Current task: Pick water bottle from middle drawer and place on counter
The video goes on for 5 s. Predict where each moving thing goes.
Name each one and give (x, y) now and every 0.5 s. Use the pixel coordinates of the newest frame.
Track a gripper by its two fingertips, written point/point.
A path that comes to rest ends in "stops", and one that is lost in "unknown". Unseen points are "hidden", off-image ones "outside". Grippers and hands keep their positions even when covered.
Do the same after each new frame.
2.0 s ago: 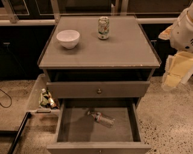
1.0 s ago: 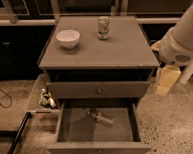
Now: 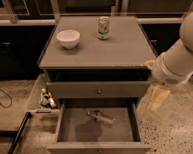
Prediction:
robot gripper with yellow fingers: (145, 63)/(150, 109) (142, 86)/(142, 129) (140, 97)/(136, 137) (137, 104)/(132, 141) (135, 106)/(130, 143) (130, 108)/(124, 143) (122, 112)/(114, 142) (117, 111)/(108, 139) (115, 110)/(105, 138) (114, 109)/(105, 137) (113, 105)/(105, 134)

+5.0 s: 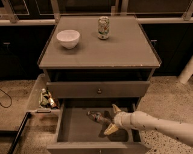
clear plastic water bottle: (102, 119) (102, 119) (102, 119) (102, 119) (102, 119) (101, 118) (101, 118) (103, 118) (105, 118) (109, 110) (112, 102)
robot gripper with yellow fingers: (113, 105)/(105, 134) (112, 103)/(103, 131) (110, 104)/(101, 131) (108, 106)/(100, 130) (106, 108)/(99, 128) (104, 112)/(100, 123) (103, 113)/(100, 121) (104, 113)/(101, 121) (106, 113)/(103, 122) (110, 105)/(108, 114) (114, 97)/(112, 106)

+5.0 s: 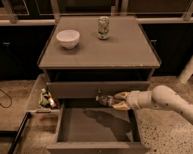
clear plastic water bottle: (112, 102) (111, 105) (113, 93) (116, 74) (119, 55) (120, 47) (117, 41) (115, 32) (115, 31) (119, 38) (121, 43)
robot gripper with yellow fingers: (114, 97)/(112, 106) (113, 99)/(111, 109) (115, 86)/(113, 98) (118, 66)/(117, 80) (122, 47)/(120, 62) (123, 38)/(121, 53) (120, 32)/(118, 47) (118, 24)/(115, 37) (117, 24)/(114, 35) (121, 31)/(118, 41) (123, 36)/(119, 46)

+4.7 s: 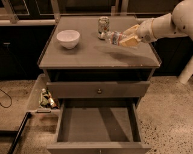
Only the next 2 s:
clear plastic water bottle: (121, 40) (121, 44) (120, 47) (119, 48) (119, 48)
robot gripper with yellow fingers: (123, 33)/(119, 43) (123, 38)/(119, 47) (122, 40)/(119, 49) stops

